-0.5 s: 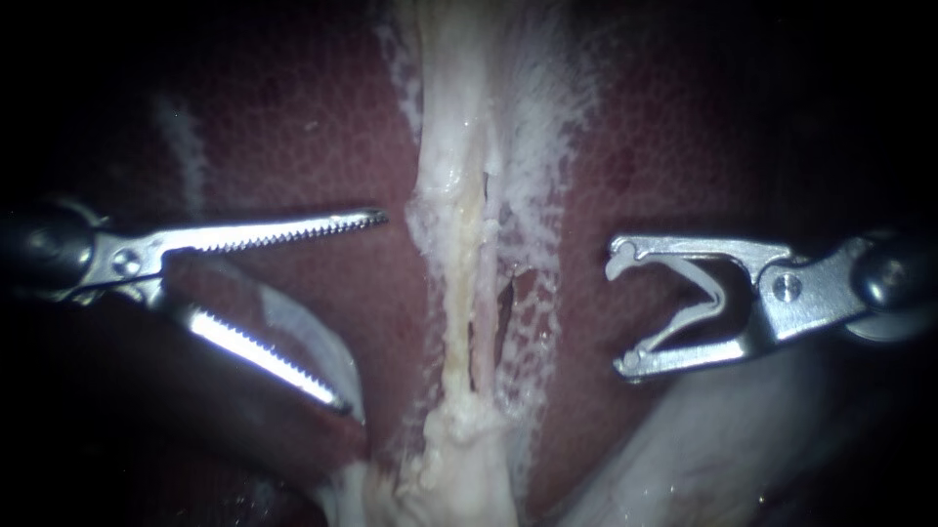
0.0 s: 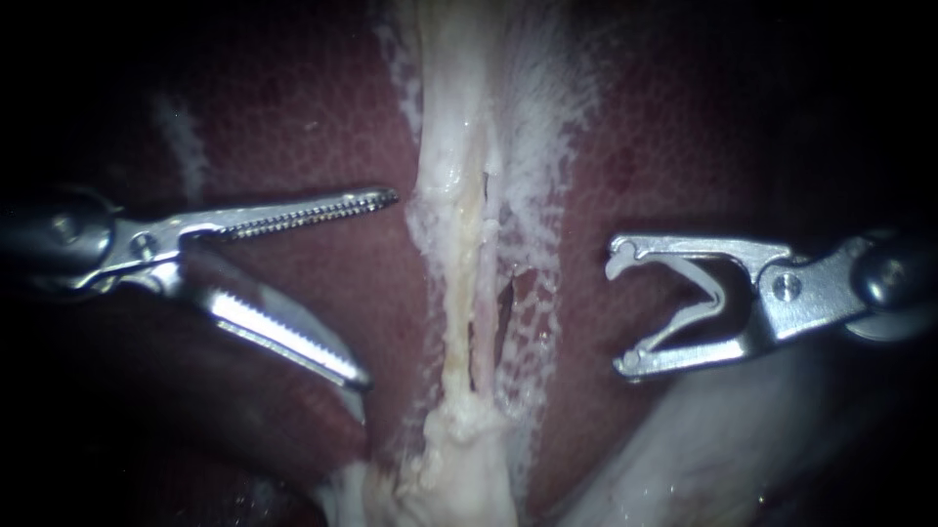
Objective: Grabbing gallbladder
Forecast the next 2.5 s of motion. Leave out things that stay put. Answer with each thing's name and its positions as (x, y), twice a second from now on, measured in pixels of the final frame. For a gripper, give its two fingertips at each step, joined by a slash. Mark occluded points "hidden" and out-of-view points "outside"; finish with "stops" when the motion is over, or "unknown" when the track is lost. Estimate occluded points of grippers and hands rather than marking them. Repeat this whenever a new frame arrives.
pale gallbladder with duct: (456, 154) (460, 152) (468, 150) stops
left gripper: (394, 196)/(366, 385) (427, 184)/(407, 360) (445, 184)/(436, 346) (460, 186)/(458, 323) (458, 203)/(455, 264) (457, 212)/(453, 228)

